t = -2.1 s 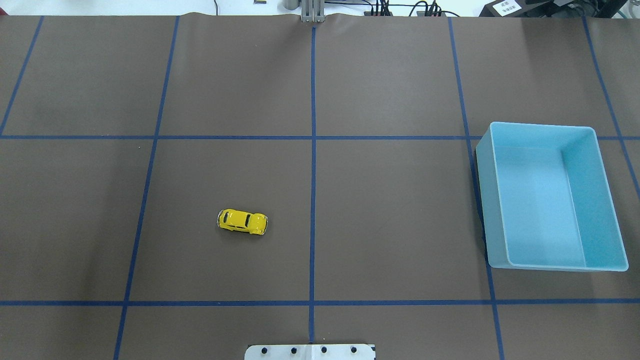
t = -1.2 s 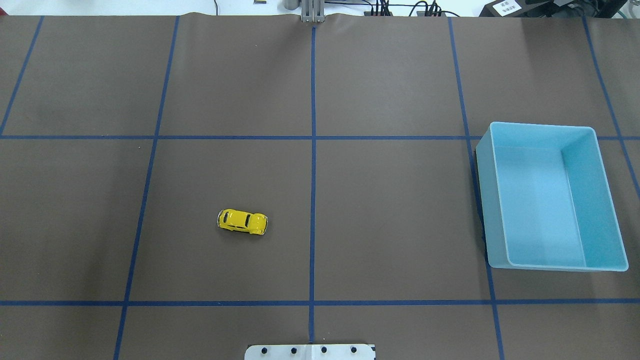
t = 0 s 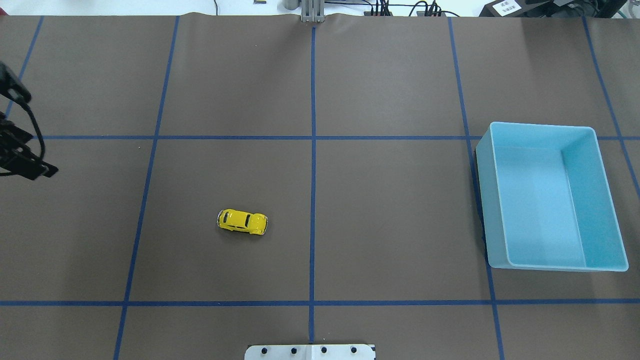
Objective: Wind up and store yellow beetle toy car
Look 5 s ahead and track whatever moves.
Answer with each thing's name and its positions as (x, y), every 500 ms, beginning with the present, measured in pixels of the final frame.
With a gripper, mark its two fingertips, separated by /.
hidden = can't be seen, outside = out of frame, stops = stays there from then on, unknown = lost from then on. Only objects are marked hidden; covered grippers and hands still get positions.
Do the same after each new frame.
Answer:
robot's left gripper: (34, 142)/(56, 173) (149, 176)/(158, 216) (181, 189)/(176, 232) (204, 190)/(197, 231) (227, 202)/(223, 241) (248, 205)/(244, 243) (255, 209)/(248, 246) (255, 209)/(248, 246) (257, 203)/(250, 239) stops

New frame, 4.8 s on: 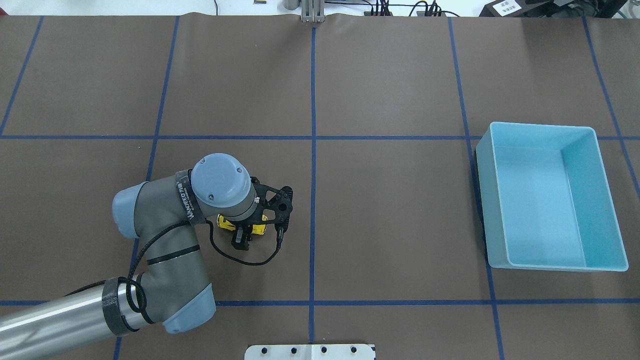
yellow beetle toy car: (242, 222) (242, 217) (241, 213) (224, 197) (193, 187) (179, 189) (171, 199) (164, 207) stops
robot's left gripper: (256, 201)/(249, 237) (255, 205)/(249, 236) (255, 210)/(252, 230) (240, 187)/(237, 207) (202, 175)/(200, 195) (191, 181)/(188, 202) (184, 192)/(181, 212) (175, 201)/(172, 221) stops

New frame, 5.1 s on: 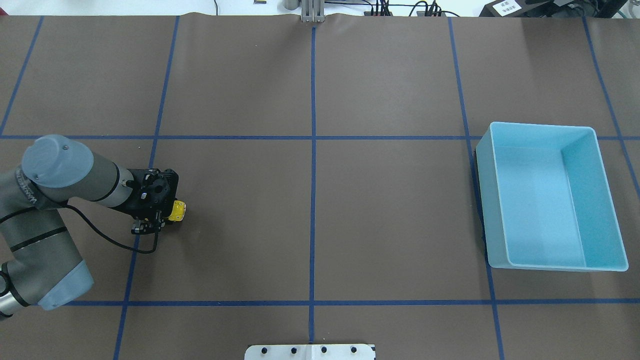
yellow beetle toy car: (162, 209) (157, 212) (153, 214) (148, 217) (145, 218) (142, 219) (140, 220) (137, 221) (135, 222) (133, 222) (130, 223)
robot's left gripper: (175, 202)/(171, 221) (170, 205)/(166, 224) (166, 207)/(162, 226) (162, 209)/(157, 229) (158, 211)/(153, 230) (155, 212)/(150, 231) (152, 214)/(147, 234) (150, 215)/(145, 234) (147, 215)/(142, 234) stops

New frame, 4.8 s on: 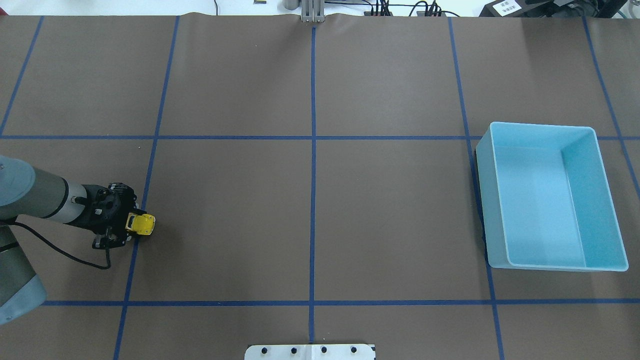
yellow beetle toy car: (131, 222) (127, 224) (126, 224) (124, 225) (179, 231) (231, 237) (280, 241) (329, 246) (342, 247) stops
robot's left gripper: (144, 215)/(139, 235) (140, 216)/(135, 236) (139, 216)/(134, 235) (135, 216)/(130, 236) (119, 190)/(111, 227) (96, 172)/(91, 208) (54, 151)/(59, 185) outside/(13, 161) outside outside outside
robot's right gripper: outside outside outside outside outside outside outside outside outside (563, 117)/(593, 99) (439, 161)/(455, 127)

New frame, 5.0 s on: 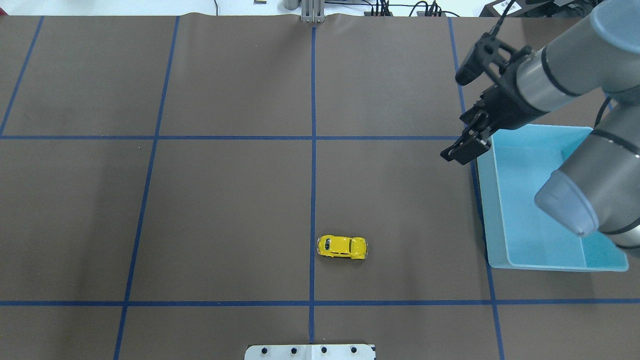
yellow beetle toy car: (342, 247) (342, 247) (342, 247) (342, 247) (342, 247) (342, 247) (342, 247) (340, 242) (348, 220) (395, 177) (480, 164)
robot's right gripper: (443, 158)/(460, 124) (402, 212)/(407, 170) (374, 251)/(377, 209) (353, 268)/(357, 227) (344, 266)/(348, 227) (341, 264)/(345, 226) (338, 267)/(343, 229) (335, 258)/(337, 235) (332, 233)/(335, 214) (373, 185)/(376, 166) (473, 174)/(472, 153)

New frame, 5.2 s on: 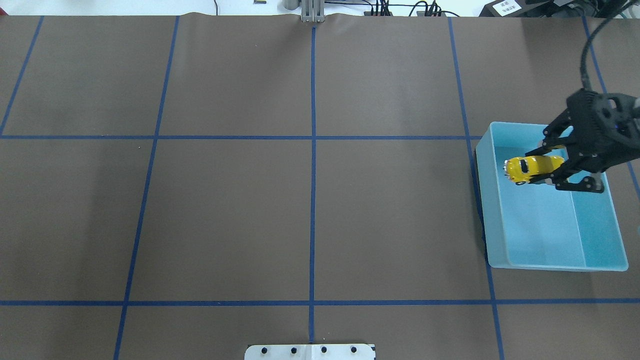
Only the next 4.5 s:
yellow beetle toy car: (534, 168) (565, 177) (550, 183) (536, 198) (527, 202) (520, 206) stops
robot's right gripper: (528, 181)/(524, 160) (564, 188)/(558, 169) (546, 194)/(540, 176) (535, 211)/(529, 194) (526, 215)/(519, 198) (524, 216)/(514, 192) (533, 210)/(519, 174) (571, 173)/(567, 133) (613, 130)/(634, 102) outside

